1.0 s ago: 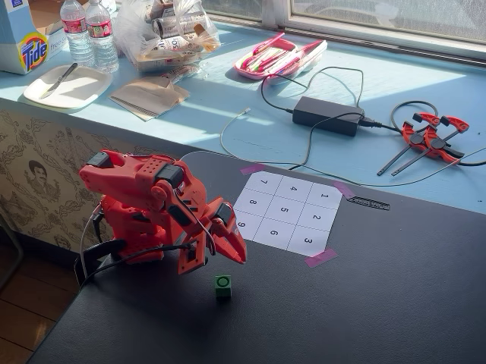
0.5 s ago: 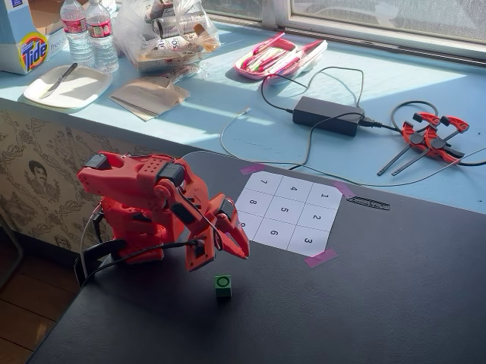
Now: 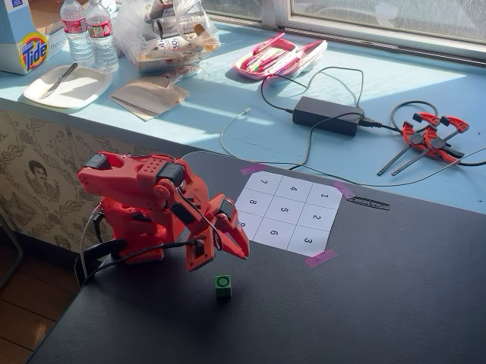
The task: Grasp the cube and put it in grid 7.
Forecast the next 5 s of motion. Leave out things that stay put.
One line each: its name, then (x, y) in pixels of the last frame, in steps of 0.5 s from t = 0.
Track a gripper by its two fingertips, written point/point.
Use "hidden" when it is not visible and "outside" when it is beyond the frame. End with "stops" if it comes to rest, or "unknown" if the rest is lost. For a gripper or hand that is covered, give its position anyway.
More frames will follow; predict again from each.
green cube: (222, 287) (222, 287) (222, 287) (222, 287) (222, 287) (222, 287) (222, 287) (225, 284) (269, 206) (279, 161) (264, 174)
red robot gripper: (245, 259)/(248, 257) (245, 259)/(248, 257) (245, 257)/(248, 255) (245, 248)/(248, 246) (214, 255)/(235, 248) (209, 275)/(237, 268) (215, 285)/(244, 276) (218, 287)/(237, 280) (263, 212)/(275, 205) (273, 167)/(282, 160) (260, 179)/(267, 172)

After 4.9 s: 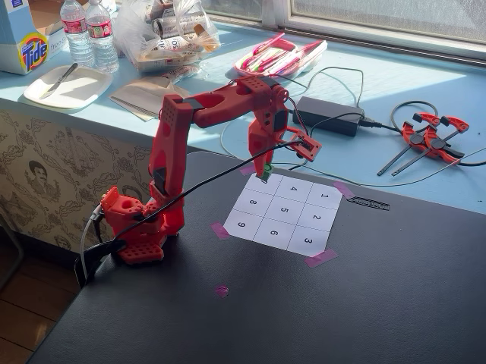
green cube: (264, 172) (264, 182) (264, 177) (261, 180) stops
red robot gripper: (260, 177)/(267, 170) (260, 187)/(267, 179) (261, 185)/(267, 174) (260, 172)/(267, 160) (292, 175)/(295, 172) (245, 232)/(248, 230) (257, 252)/(260, 249) (267, 252)/(269, 249) (265, 248)/(268, 246) (256, 254)/(259, 252) (249, 257)/(252, 255)

